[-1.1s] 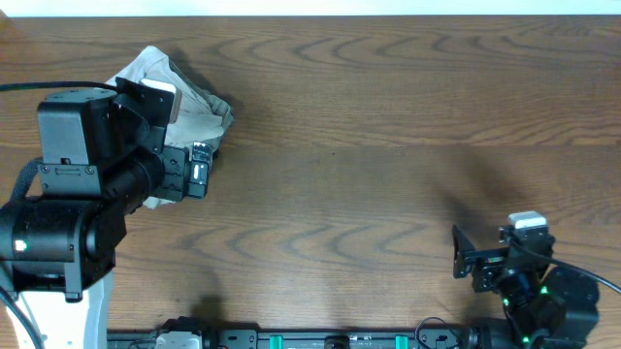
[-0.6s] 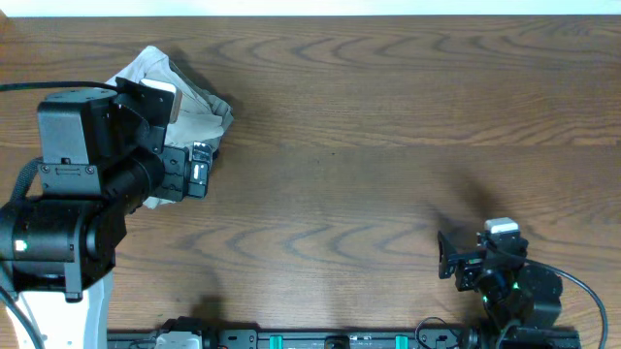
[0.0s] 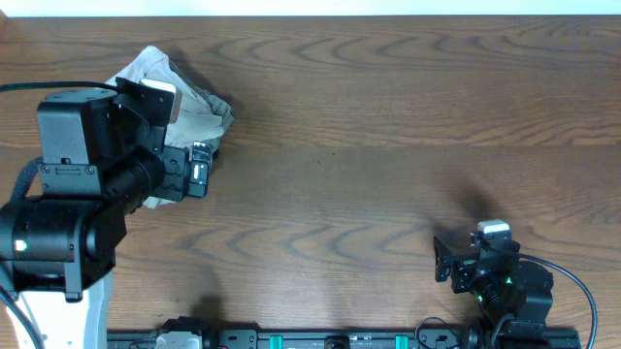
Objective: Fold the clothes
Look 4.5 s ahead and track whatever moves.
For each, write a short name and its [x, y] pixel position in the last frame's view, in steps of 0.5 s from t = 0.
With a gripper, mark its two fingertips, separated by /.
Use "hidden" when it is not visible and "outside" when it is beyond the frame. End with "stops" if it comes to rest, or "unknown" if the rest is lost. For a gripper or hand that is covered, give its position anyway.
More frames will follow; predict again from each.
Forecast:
robot's left gripper: [143, 134]/[207, 149] [143, 135]/[207, 150] [114, 148]/[189, 161] [159, 200]/[218, 209] [177, 201]/[231, 210] [183, 201]/[233, 207] stops

